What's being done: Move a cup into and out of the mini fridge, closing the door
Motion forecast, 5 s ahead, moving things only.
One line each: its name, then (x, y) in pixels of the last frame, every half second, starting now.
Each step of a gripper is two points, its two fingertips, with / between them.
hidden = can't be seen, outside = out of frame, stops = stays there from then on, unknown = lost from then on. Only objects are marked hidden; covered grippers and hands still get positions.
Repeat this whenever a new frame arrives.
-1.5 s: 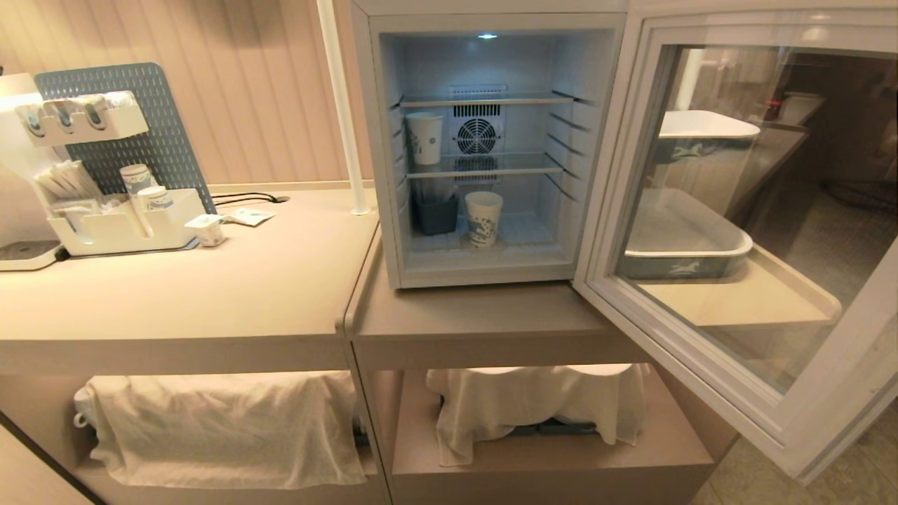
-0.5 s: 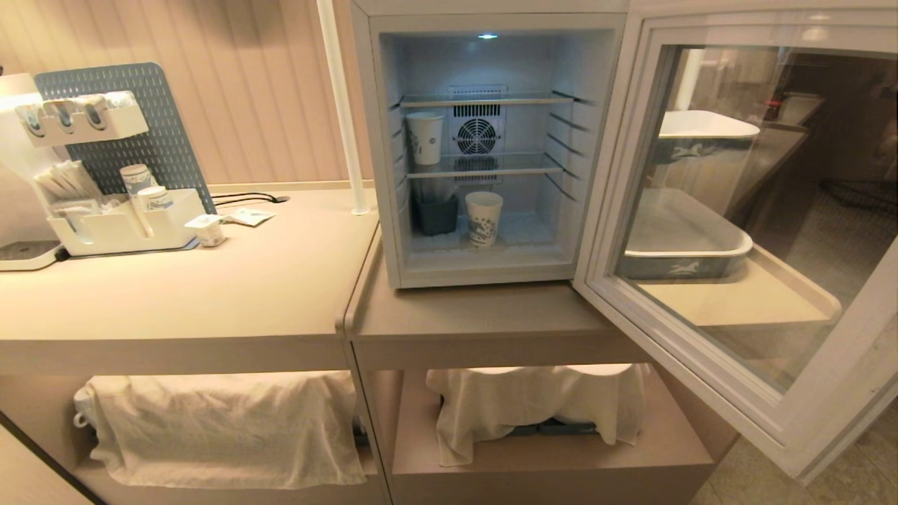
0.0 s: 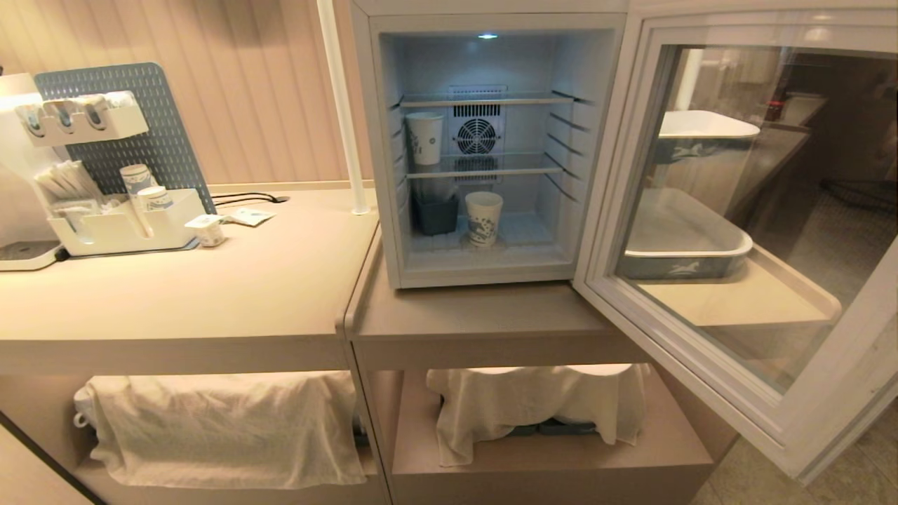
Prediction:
mini fridge glass door: (752, 213) (752, 216) (752, 219) (752, 221) (751, 224) (747, 224) (743, 224) (738, 224) (641, 224) (516, 171) (505, 154)
robot's right gripper: outside outside outside outside outside outside (896, 172)/outside (828, 162)/(830, 163) (733, 142)/(736, 143) (701, 160)/(703, 161) (649, 147)/(652, 148)

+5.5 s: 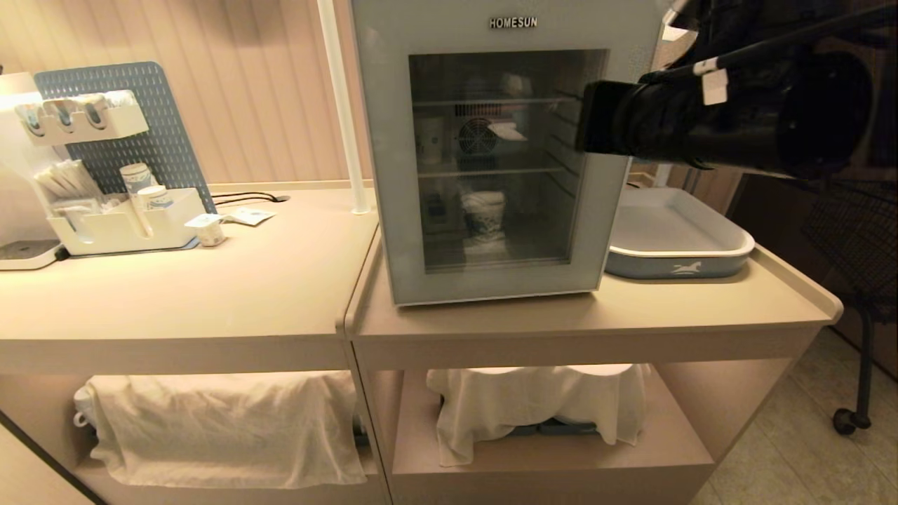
robot's right gripper: (592, 133)/(594, 133) (547, 107)/(549, 106) (533, 132)/(535, 131) (528, 140)/(530, 139) (569, 179)/(571, 178) (721, 195)/(723, 194) outside outside outside outside outside

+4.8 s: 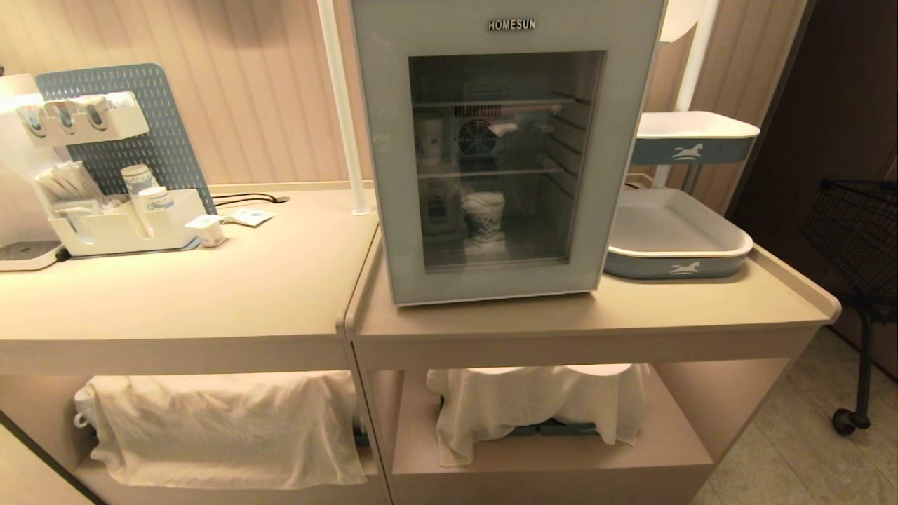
robot's left gripper: outside outside outside outside outside outside outside outside (157, 147)/(158, 145) (238, 156)/(239, 153) (291, 176)/(292, 173)

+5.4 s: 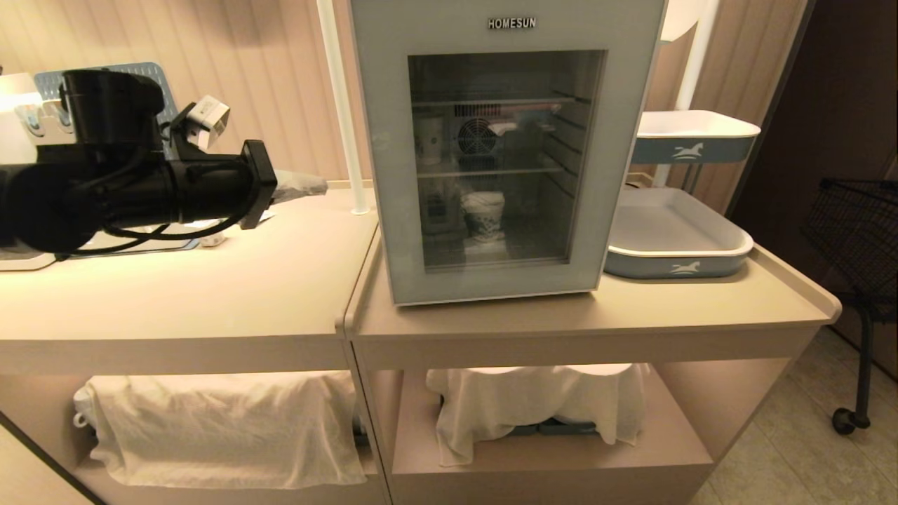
robot's left gripper: (321, 178)/(322, 177) (334, 187)/(336, 186) (341, 201)/(342, 200) (341, 197)/(342, 197) (340, 192)/(343, 191) (337, 196)/(357, 182) (363, 188)/(391, 173) (364, 185)/(396, 171) (366, 184)/(399, 173) (375, 176)/(409, 166) (384, 170)/(420, 159)

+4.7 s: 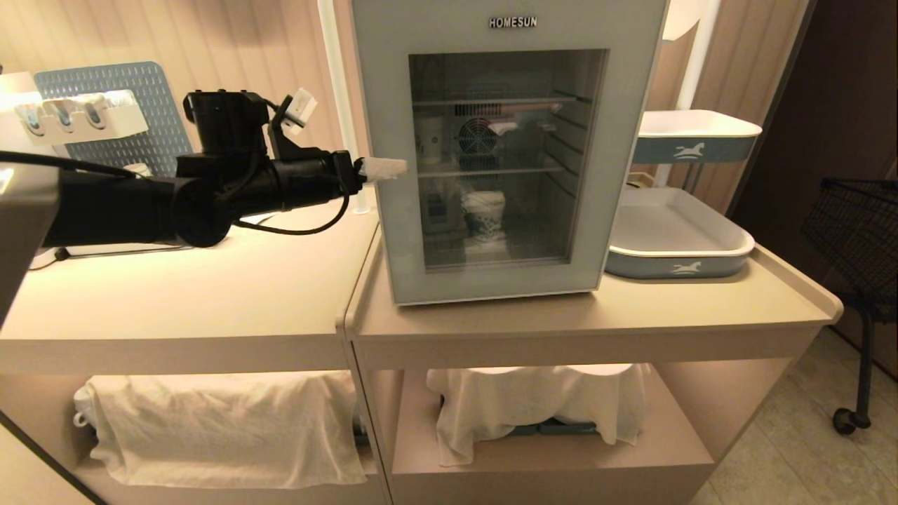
robot's left gripper: (379, 170)/(415, 159) (385, 174)/(421, 163) (386, 177)/(423, 165) (382, 178)/(420, 166) (373, 191)/(411, 180) (358, 210)/(398, 197) (342, 199)/(383, 185) (332, 183)/(375, 165) (351, 177)/(393, 161) (370, 165)/(412, 152) (391, 172)/(434, 160)

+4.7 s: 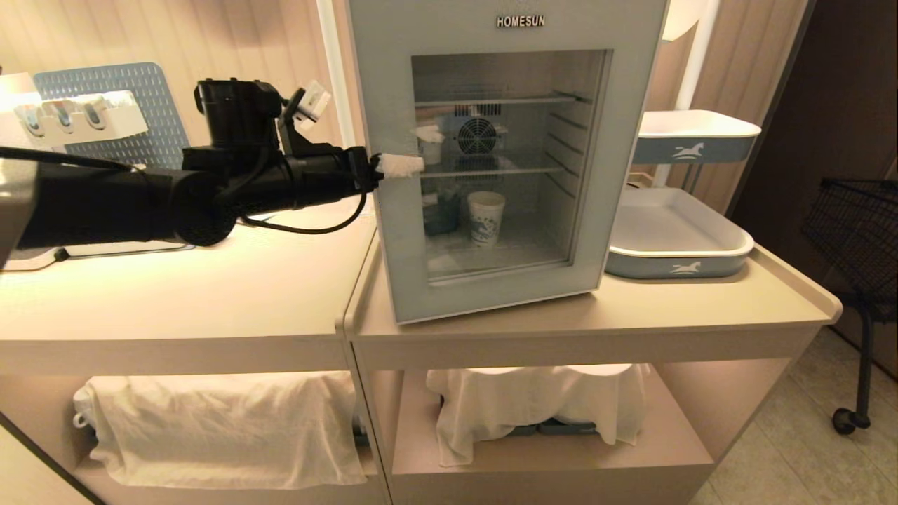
mini fridge glass door: (504, 154) (505, 157) (507, 159) (507, 159) (507, 159) (507, 159) (507, 159) (507, 159) (508, 160) (509, 159) (518, 169)
robot's left gripper: (382, 168)/(424, 156) (388, 172)/(433, 159) (369, 178)/(415, 163) (346, 169)/(392, 137) (283, 187)/(340, 167) (255, 183)/(295, 178) (286, 172)/(288, 172) (334, 162)/(337, 162) (385, 164)/(387, 163) (390, 172)/(392, 171) (390, 168)/(393, 168)

